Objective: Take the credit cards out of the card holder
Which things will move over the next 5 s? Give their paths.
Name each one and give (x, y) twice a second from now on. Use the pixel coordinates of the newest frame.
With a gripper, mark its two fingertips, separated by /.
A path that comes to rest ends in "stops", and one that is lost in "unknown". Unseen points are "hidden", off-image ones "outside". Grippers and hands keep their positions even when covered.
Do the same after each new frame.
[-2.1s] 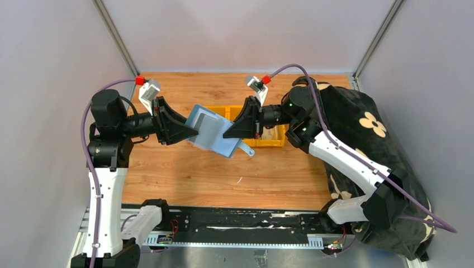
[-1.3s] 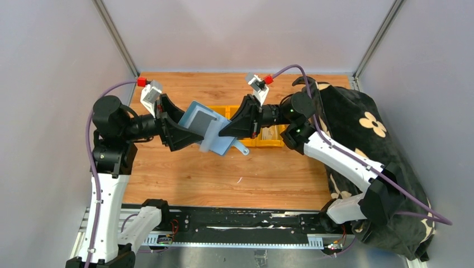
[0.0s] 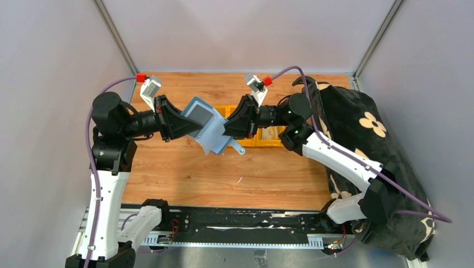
light blue card holder: (209, 126) (208, 126) (207, 126) (207, 127) (210, 132) (217, 136) stops
robot's left gripper: (201, 121)/(201, 122) (198, 121)/(199, 122) (198, 122)/(199, 123) (200, 125)/(200, 126) (199, 125)/(202, 132) (199, 129)/(201, 136) (198, 130)/(199, 135) (197, 130)/(198, 134) stops
robot's right gripper: (215, 132)/(215, 132) (235, 113)/(235, 103) (218, 127)/(219, 114) (212, 129)/(212, 128) (218, 133)/(218, 133) (225, 134)/(225, 134) stops

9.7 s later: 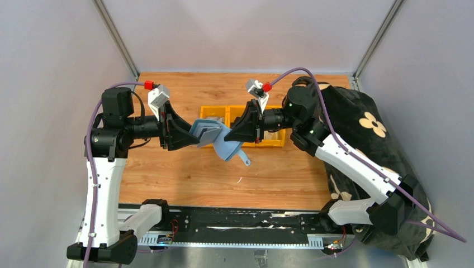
light blue card holder: (218, 138) (218, 150) (213, 147) (219, 140) (221, 143) (221, 142) (221, 142) (220, 144) (217, 145) (214, 146) (213, 144)
robot's left gripper: (197, 131)/(199, 139) (198, 130)/(200, 139) (198, 131)/(200, 140) (199, 134)/(199, 141) (199, 136)/(199, 140) (198, 135)/(198, 139) (197, 136)/(198, 139) (195, 137)/(196, 142) (196, 138)/(197, 143) (196, 136)/(199, 149) (199, 141)/(199, 142)
robot's right gripper: (224, 138)/(224, 138) (222, 155)/(222, 155) (219, 149)/(219, 149) (229, 142)/(229, 141) (231, 143)/(231, 142) (231, 142)/(231, 142) (230, 144)/(230, 143) (229, 144)/(229, 144) (221, 149)/(221, 149) (221, 150)/(221, 150) (222, 149)/(221, 141)

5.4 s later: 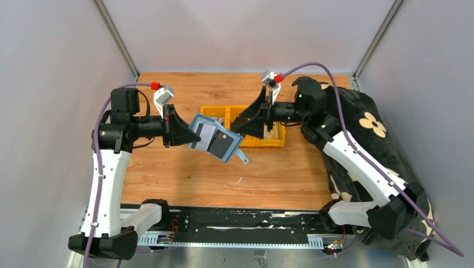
light blue card holder: (215, 138) (213, 139) (212, 140) (214, 143) (215, 147) (211, 137) (211, 123) (212, 113) (210, 113) (210, 115) (211, 117)
white card with black stripe: (202, 135) (202, 137) (201, 138) (204, 142) (205, 146) (203, 136) (204, 124) (206, 115) (204, 114) (205, 117) (206, 120)
robot's left gripper: (200, 137)/(201, 138) (200, 139)/(200, 139) (199, 138)/(199, 139) (200, 139)/(203, 149) (203, 145)/(203, 146) (201, 135)/(201, 135) (201, 122)/(201, 122) (202, 112)/(203, 112) (201, 113)/(201, 113) (201, 118)/(202, 118) (202, 122)/(202, 122)
robot's right gripper: (236, 130)/(239, 116) (226, 132)/(226, 118) (218, 140)/(218, 139) (221, 143)/(221, 143) (222, 148)/(222, 144) (236, 123)/(239, 114) (214, 129)/(216, 125) (210, 127)/(212, 124) (209, 123)/(209, 123) (214, 122)/(214, 122) (212, 119)/(212, 118)

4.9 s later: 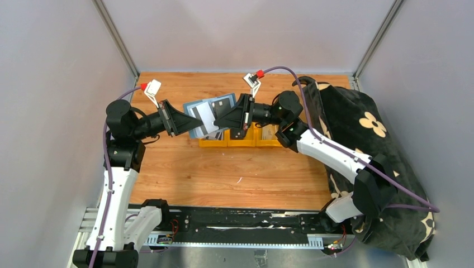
light blue card holder: (211, 116) (212, 118) (212, 117) (212, 116) (212, 116) (210, 116) (204, 112) (200, 109) (200, 111) (201, 112) (201, 103)
white card with black stripe: (206, 119) (205, 121) (208, 119) (213, 117) (212, 117) (239, 100) (245, 102) (226, 119) (216, 128) stops
robot's left gripper: (202, 121)/(202, 121) (202, 124)/(202, 124) (203, 120)/(203, 120) (203, 117)/(203, 117) (202, 117)/(202, 117) (201, 118)/(201, 118) (194, 115)/(194, 115) (190, 112)/(191, 112) (191, 113)/(191, 113) (191, 113)/(192, 113) (192, 108)/(192, 108)
robot's right gripper: (214, 121)/(214, 121) (208, 116)/(208, 116) (213, 116)/(213, 116) (220, 113)/(220, 113) (215, 115)/(215, 114) (228, 105)/(228, 105) (258, 95)/(258, 95) (213, 120)/(213, 120) (212, 119)/(213, 120) (211, 111)/(219, 113) (232, 110)/(240, 108)

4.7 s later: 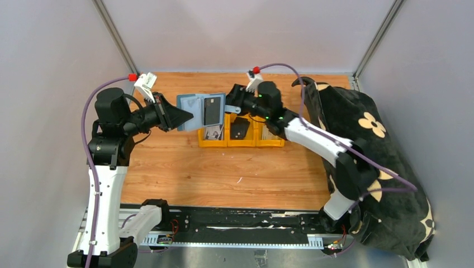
light blue card holder: (201, 112) (201, 99) (204, 97) (210, 106) (213, 135) (212, 153) (216, 153) (222, 149) (228, 145) (230, 149) (224, 142)
robot's left gripper: (191, 113)/(192, 113) (191, 103)/(192, 103) (194, 101)/(194, 101) (187, 107)/(199, 111) (191, 115)/(202, 137) (209, 138)/(214, 154) (216, 150)/(216, 150) (220, 130)/(222, 135) (212, 132)/(216, 148) (220, 142)/(220, 146) (216, 137)/(216, 137)
robot's right gripper: (215, 103)/(225, 104) (232, 121)/(239, 118) (224, 113)/(225, 107) (224, 105)/(224, 105) (228, 130)/(228, 130) (223, 148)/(223, 148) (221, 149)/(221, 144) (223, 127)/(223, 127) (233, 132)/(233, 132) (230, 148)/(230, 148) (230, 155)/(229, 149)

